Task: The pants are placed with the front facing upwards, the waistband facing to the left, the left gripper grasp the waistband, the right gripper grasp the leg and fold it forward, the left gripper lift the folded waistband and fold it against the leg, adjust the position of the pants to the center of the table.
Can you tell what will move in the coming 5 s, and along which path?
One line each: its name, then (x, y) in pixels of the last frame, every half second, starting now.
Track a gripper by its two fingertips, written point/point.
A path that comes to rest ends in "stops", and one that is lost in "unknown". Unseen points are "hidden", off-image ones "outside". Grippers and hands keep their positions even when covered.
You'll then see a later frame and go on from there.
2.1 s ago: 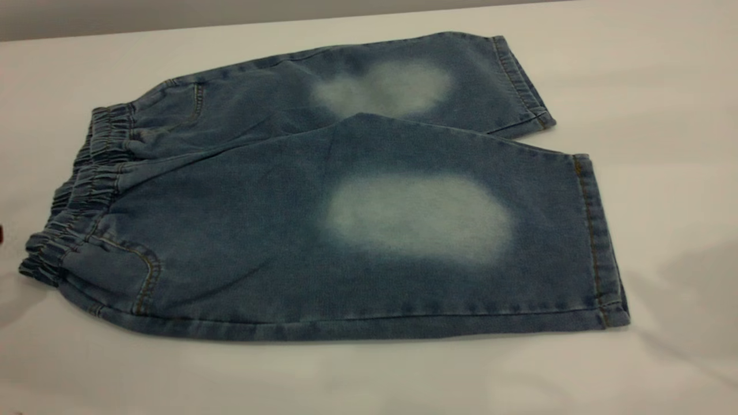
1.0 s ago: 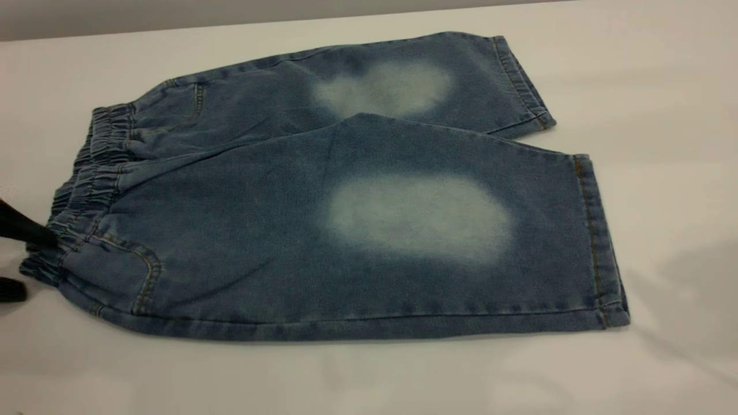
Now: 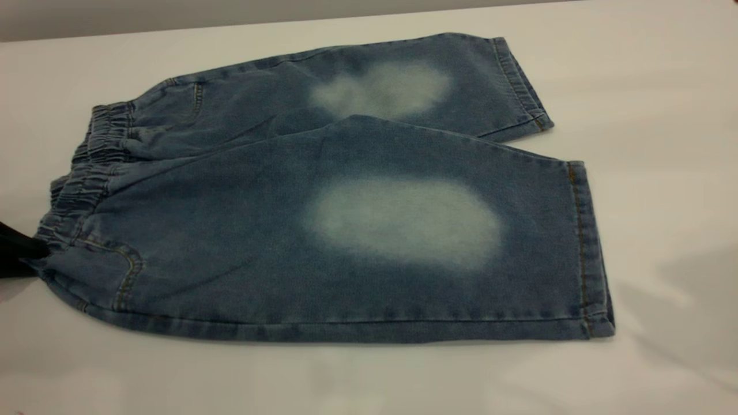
blue denim pants: (332, 194) (336, 193) (340, 192) (343, 191) (343, 191) (343, 191) (343, 191) (339, 187) (358, 199) (355, 174) (315, 120)
left gripper: (48, 250)/(42, 269) (64, 230)/(58, 249) (80, 211)/(75, 230) (96, 191)/(92, 211) (97, 190)/(92, 210) (97, 190)/(92, 210) (99, 187)/(93, 208) (78, 154)/(72, 175) (74, 148)/(66, 172) (52, 75)/(45, 103) (37, 12)/(29, 28)
right gripper: outside outside outside (571, 309)/(632, 339) (562, 302)/(619, 332) (553, 295)/(607, 324) (560, 290)/(594, 310) (568, 252)/(589, 259) (636, 217)/(658, 226) (646, 108)/(668, 118) (592, 23)/(611, 31)

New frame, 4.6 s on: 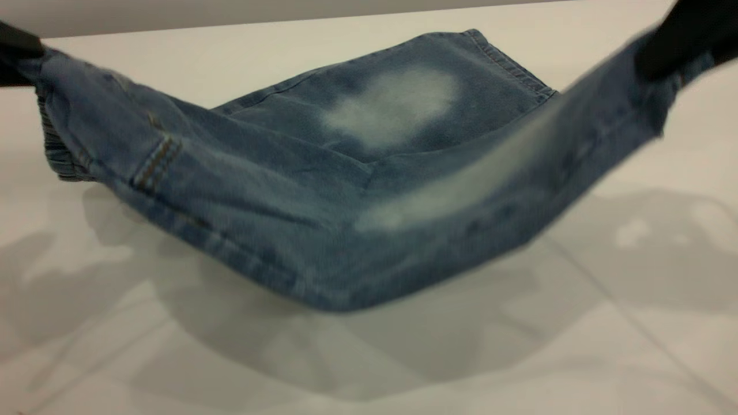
blue denim pants: (352, 164) (301, 105) (271, 102) (255, 105) (247, 88) (231, 81) (223, 76) (230, 76) (271, 81) (272, 89) (272, 99)
left gripper: (44, 48)/(38, 77) (35, 0)/(25, 12) outside (28, 46)/(23, 67) outside outside outside outside outside outside outside
right gripper: (643, 70)/(665, 81) (575, 7)/(593, 15) outside outside outside outside outside outside outside outside outside

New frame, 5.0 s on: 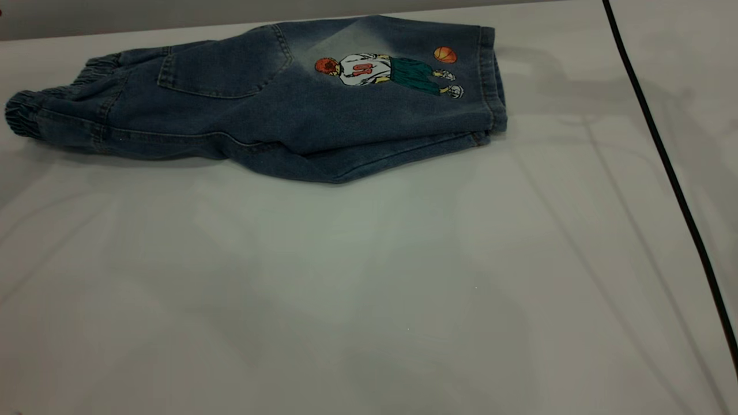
blue denim pants: (272, 99) (272, 99) (272, 99) (272, 99) (273, 99) (274, 99) (274, 99) (282, 98) (288, 99) (294, 98) (300, 97)
left gripper: outside outside outside (33, 70)/(16, 116) (42, 73)/(23, 119) (58, 86)/(35, 130) (66, 99)/(43, 141) (73, 84)/(53, 121) (67, 47)/(51, 68) outside outside
right gripper: outside outside outside outside outside outside outside outside outside (217, 69)/(277, 100) (183, 86)/(247, 116)

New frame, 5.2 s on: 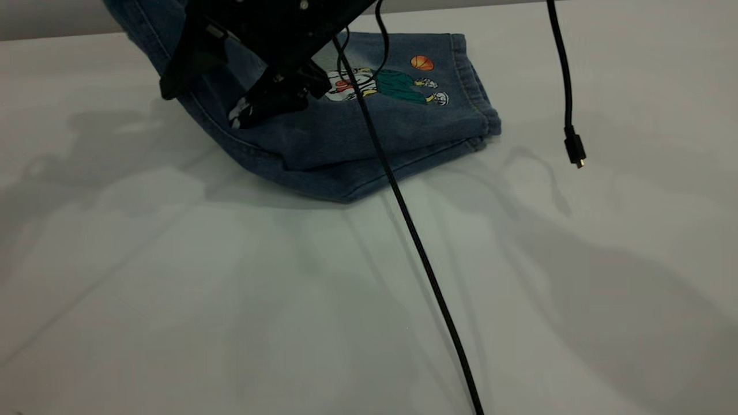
blue denim pants: (302, 97) (292, 103) (292, 104) (294, 110) (299, 116) (313, 124) (333, 133) (338, 143) (343, 150) stops
left gripper: outside outside outside outside outside outside (374, 0)/(357, 5) (389, 50)/(355, 54) (384, 83)/(329, 83) outside outside
right gripper: (166, 95)/(232, 123) (200, 53)/(262, 90) (278, 98)/(336, 114) (295, 125)/(350, 134) outside outside outside outside outside outside (324, 31)/(378, 27)

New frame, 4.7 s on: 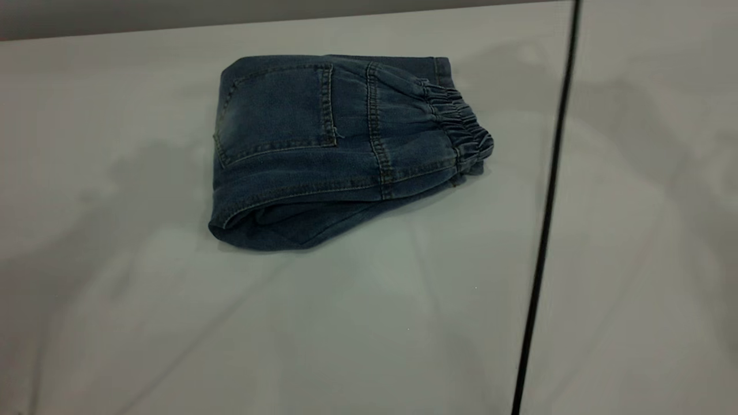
blue denim pants: (343, 150) (343, 150) (343, 150) (357, 160) (373, 172) (372, 179) stops
right gripper: outside (324, 34)/(378, 29) (320, 108)/(368, 81) (337, 155)/(390, 127) (359, 196)/(418, 171) (355, 96)/(417, 73) outside outside outside outside outside

